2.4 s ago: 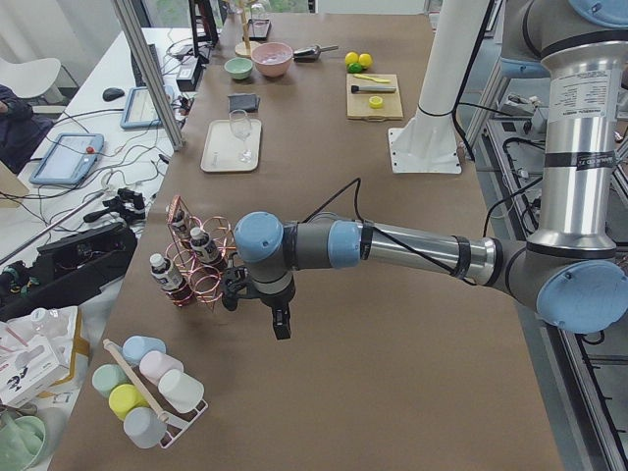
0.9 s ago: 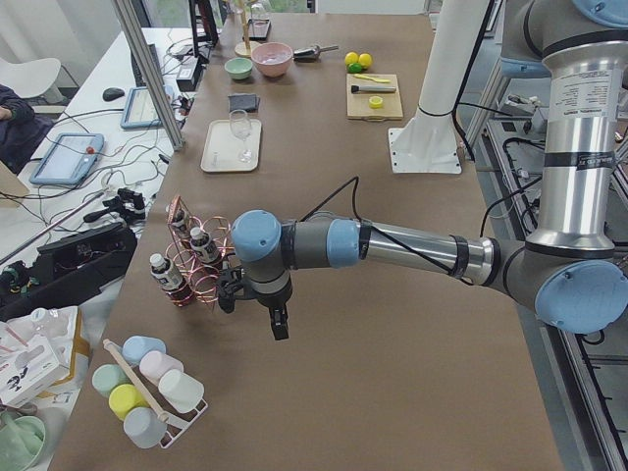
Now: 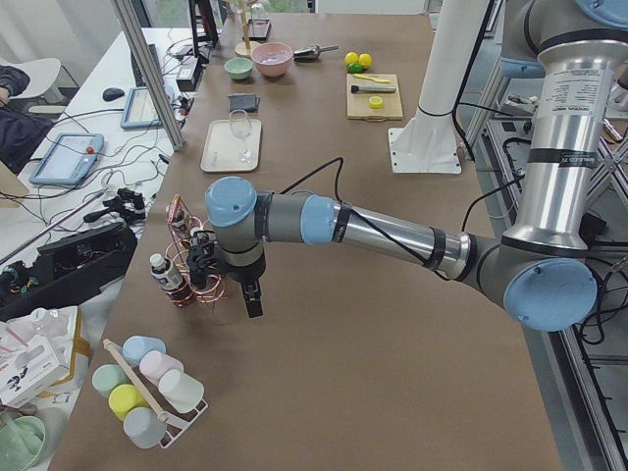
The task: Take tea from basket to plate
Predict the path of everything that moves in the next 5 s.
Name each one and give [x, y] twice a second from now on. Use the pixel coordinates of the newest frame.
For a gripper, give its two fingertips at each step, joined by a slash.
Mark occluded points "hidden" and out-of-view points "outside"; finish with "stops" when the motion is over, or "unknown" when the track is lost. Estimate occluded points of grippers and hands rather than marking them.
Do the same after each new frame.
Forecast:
robot's left gripper: [257, 314]/[252, 280] [241, 305]/[232, 270] [217, 281]/[205, 249] [201, 262]/[183, 234] [184, 242]/[161, 217] [170, 230]/[141, 209] [169, 217]/[138, 203] [183, 215]/[152, 205] [190, 220]/[160, 211] [189, 220]/[165, 212] [186, 216]/[163, 209]

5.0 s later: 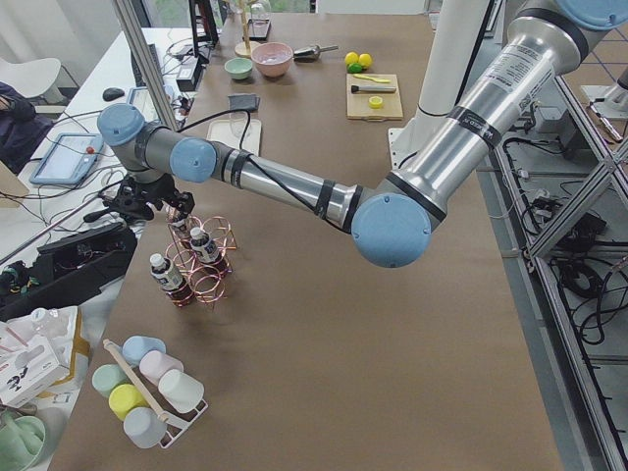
copper wire basket: [200, 259] [200, 259] [201, 258] [210, 238] [230, 216] [260, 195] [284, 178] [292, 170] [299, 162] [302, 160] [304, 158]
tea bottle with white cap: [184, 232] [184, 232] [190, 227] [197, 207] [215, 184] [247, 162] [273, 146] [283, 140] [294, 135] hidden hidden
tea bottle with white cap: [172, 281] [172, 281] [169, 277] [177, 258] [196, 234] [226, 211] [249, 192] [260, 183] [270, 174] [274, 169] [277, 164]
tea bottle with white cap: [209, 253] [209, 253] [211, 251] [219, 233] [239, 211] [268, 192] [291, 175] [299, 167] [308, 159] [311, 157] [314, 156]
robot's left gripper: [186, 216]/[163, 209] [183, 218]/[167, 213] [175, 215]/[167, 212] [177, 190]/[169, 187] [213, 159]/[204, 157] [245, 133]/[237, 130] [267, 120]/[261, 116] [278, 117]/[271, 113] [282, 112]/[276, 107] [285, 108]/[279, 104] [292, 108]/[286, 104]

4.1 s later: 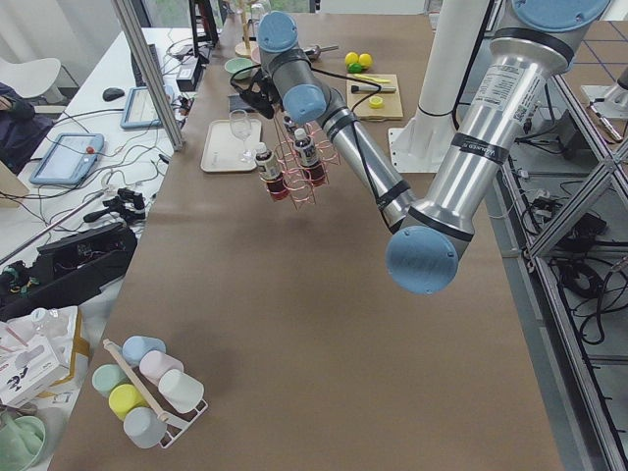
copper wire basket: [300, 161] [302, 159] [304, 158] [307, 155] [312, 147] [320, 144] [323, 140] [325, 136] [327, 132] [330, 132] [333, 132]
tea bottle with white cap: [295, 134] hidden hidden hidden hidden hidden hidden hidden [310, 99] [313, 102] [315, 104]
tea bottle with white cap: [272, 173] [275, 168] [278, 163] [281, 158] [286, 150] [299, 150] [306, 146] [311, 142] [316, 138] [320, 139] [324, 139]
tea bottle with white cap: [309, 158] [312, 157] [314, 156] [317, 152] [320, 139] [331, 135] [334, 130] [336, 125] [338, 121] hidden hidden
robot's left gripper: [283, 111]/[277, 106] [285, 109]/[279, 105] [294, 107]/[289, 103] [307, 101]/[302, 97] [307, 90]/[301, 86] [310, 86]/[304, 83] [314, 81]/[308, 80] [321, 78]/[314, 77] [328, 73]/[322, 73] stops

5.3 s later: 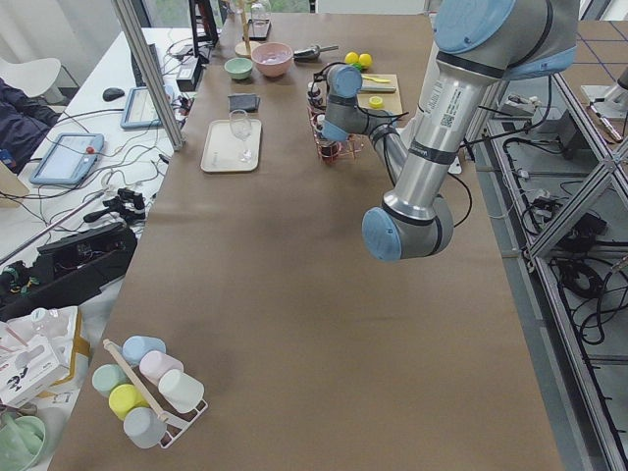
robot's right gripper: [314, 11]/[312, 3] [308, 17]/[308, 9] [301, 27]/[304, 20] [298, 42]/[303, 35] [297, 55]/[304, 45] [306, 75]/[313, 63] [310, 84]/[316, 71] [313, 90]/[319, 78] [316, 94]/[321, 84] stops

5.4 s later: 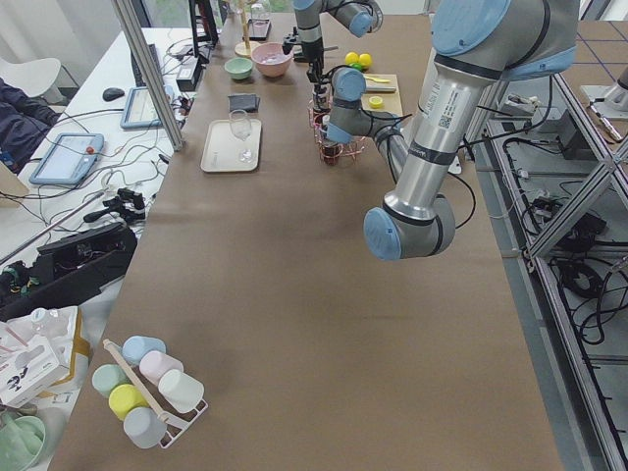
copper wire basket: [337, 133] [338, 133] [337, 133] [336, 133] [336, 133] [336, 133] [333, 129] [329, 120] [319, 122] [309, 125] [302, 136]
tea bottle with white cap: [321, 103] [324, 96] [322, 90] [318, 85] [312, 80] [292, 85] [272, 92] [250, 100] [243, 105] [236, 110] [236, 112]
tea bottle with white cap: [329, 140] [329, 140] [328, 140] [328, 139] [328, 139] [328, 139] [325, 136] [321, 130] [307, 131] [292, 132] [284, 139]
robot's left gripper: [339, 77]/[333, 77] [339, 77]/[333, 77] [340, 76]/[334, 76] [340, 75]/[334, 76] [340, 76]/[334, 76] [340, 76]/[334, 76] [340, 76]/[334, 76] [337, 72]/[331, 72] [326, 66]/[320, 66] [318, 65]/[311, 63] [315, 74]/[310, 69]
robot's right gripper: [319, 90]/[322, 85] [327, 79]/[329, 74] [326, 74]/[328, 69] [319, 65]/[322, 61] [313, 56]/[315, 52] [295, 60]/[298, 56] [265, 75]/[268, 71] [247, 83]/[249, 79] [239, 86]/[240, 82] [234, 91]/[235, 86] [231, 94]/[232, 89]

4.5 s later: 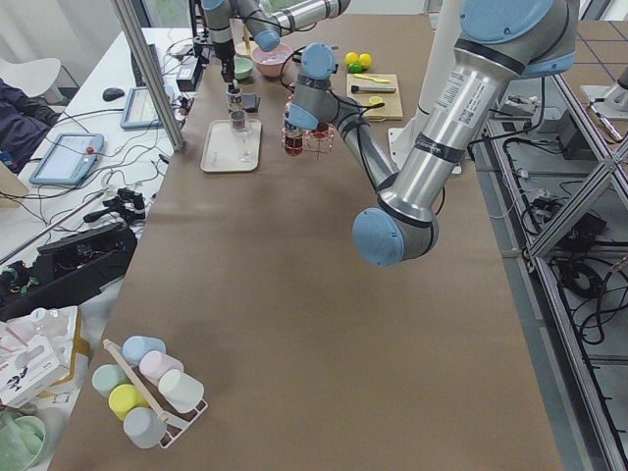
copper wire basket: [309, 125] [302, 136] [295, 147] [281, 166] [261, 191] [242, 216] [230, 233] [220, 249] [210, 265] [210, 268] [210, 270]
tea bottle with white cap: [292, 132] [284, 139] [276, 147] [259, 166] [235, 194] [212, 222] [201, 242] [193, 259] [185, 277] [185, 281] [186, 283]
tea bottle with white cap: [319, 116] [314, 125] [309, 135] [295, 153] [273, 179] [252, 204] [241, 220] [232, 233] [223, 247] [223, 251] [224, 253]
robot's left gripper: [317, 65]/[311, 63] [316, 74]/[310, 69] [301, 84]/[296, 79] [277, 103]/[271, 98] [249, 123]/[242, 119] [222, 155]/[214, 151] [205, 185]/[197, 181] [196, 204]/[188, 201] [189, 213]/[180, 211] [188, 218]/[179, 216] [189, 221]/[181, 219]
robot's right gripper: [234, 90]/[235, 86] [231, 94]/[232, 89] [232, 96]/[233, 91] [233, 98]/[234, 93] [232, 99]/[234, 86] [248, 87]/[249, 75] [282, 59]/[281, 49] [298, 33]/[298, 23] [305, 10]/[305, 2] [308, 4]/outside [310, 17]/[310, 10]

